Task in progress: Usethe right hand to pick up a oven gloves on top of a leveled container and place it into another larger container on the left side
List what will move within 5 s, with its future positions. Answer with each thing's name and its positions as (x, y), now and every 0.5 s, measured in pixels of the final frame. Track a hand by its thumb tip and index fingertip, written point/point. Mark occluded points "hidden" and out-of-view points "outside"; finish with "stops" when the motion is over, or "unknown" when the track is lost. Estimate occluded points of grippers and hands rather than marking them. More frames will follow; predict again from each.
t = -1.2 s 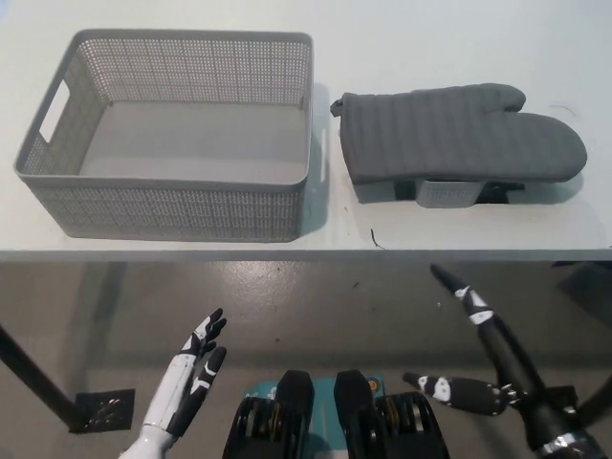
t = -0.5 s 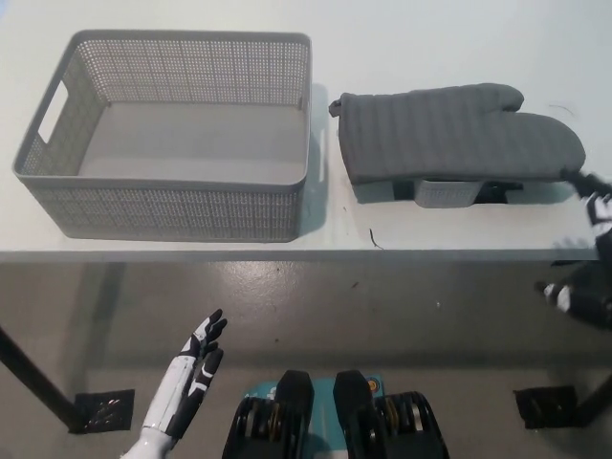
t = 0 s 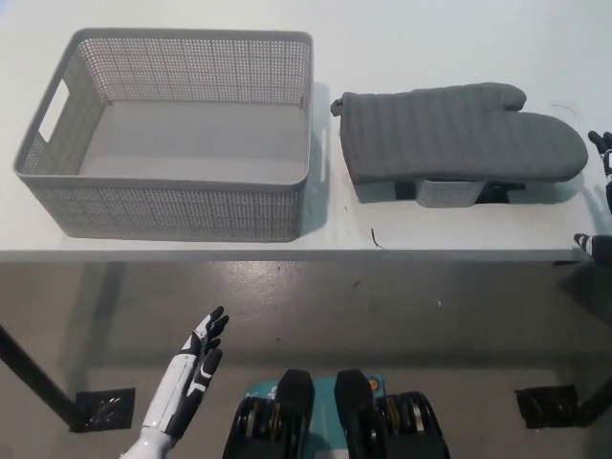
gray quilted oven mitt: (457, 134) (457, 134) (457, 134) (456, 129) (454, 120) (453, 108) (452, 87) (466, 35) hidden hidden (110, 38)
right robot hand: (575, 237)/(589, 133) (561, 213)/(574, 108) (542, 190)/(557, 81) (516, 178)/(529, 72) (499, 163)/(500, 77) (500, 149)/(495, 94) (499, 139)/(498, 103) (497, 72)/(503, 44) (425, 11)/(432, 0) (307, 22)/(304, 0) (191, 77)/(173, 0)

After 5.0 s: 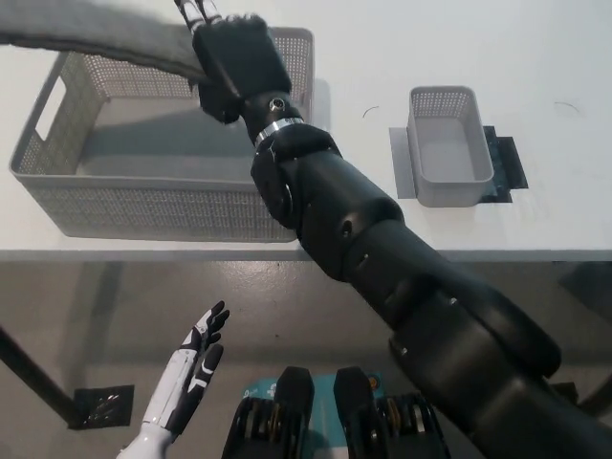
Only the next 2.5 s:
gray quilted oven mitt: (110, 38) (142, 130) (153, 149) stops
left robot hand: (221, 345)/(223, 302) (221, 347)/(223, 304) (221, 348)/(223, 306) (222, 355)/(223, 313) (222, 369)/(223, 328) (228, 421)/(229, 380)
right robot hand: (191, 77)/(173, 0) (203, 101)/(209, 9) (257, 48)/(307, 0) (380, 94)/(458, 57) (486, 309)/(564, 199) (413, 453)/(453, 350)

